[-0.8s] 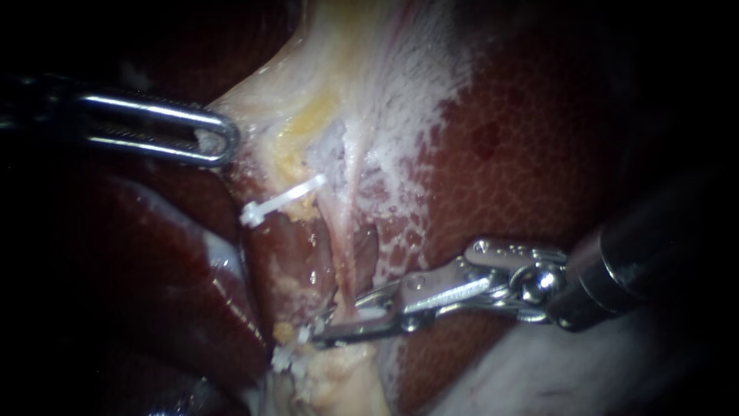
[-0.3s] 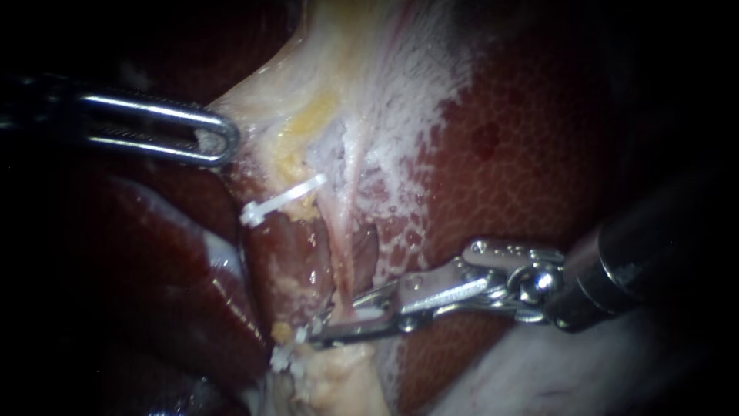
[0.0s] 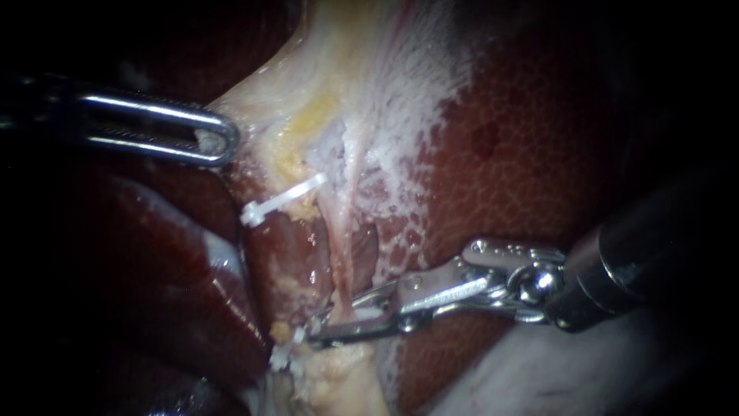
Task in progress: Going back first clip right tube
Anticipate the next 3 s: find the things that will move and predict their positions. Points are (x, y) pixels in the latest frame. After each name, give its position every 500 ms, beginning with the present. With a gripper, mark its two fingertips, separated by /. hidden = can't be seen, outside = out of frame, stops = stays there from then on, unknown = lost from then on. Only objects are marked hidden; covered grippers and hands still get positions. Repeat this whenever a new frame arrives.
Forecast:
white surgical clip: (349, 320) (350, 310) (350, 309) (352, 309) (353, 310) (363, 307) (366, 307)
white surgical clip: (283, 200) (282, 199) (281, 199) (282, 200) (283, 201) (308, 213) (342, 221)
pale gallbladder tissue: (314, 102) (313, 101) (312, 101) (312, 101) (313, 102) (324, 109) (338, 114)
left gripper: (238, 140)/(232, 149) (237, 139)/(231, 148) (234, 139)/(230, 148) (236, 142)/(231, 151) (237, 144)/(232, 154) (263, 165)/(257, 174) (300, 186)/(294, 194)
right gripper: (314, 327)/(312, 343) (324, 295)/(327, 362) (334, 274)/(341, 343) (388, 243)/(397, 316) (442, 211)/(453, 289) (446, 210)/(456, 288) (449, 207)/(460, 284)

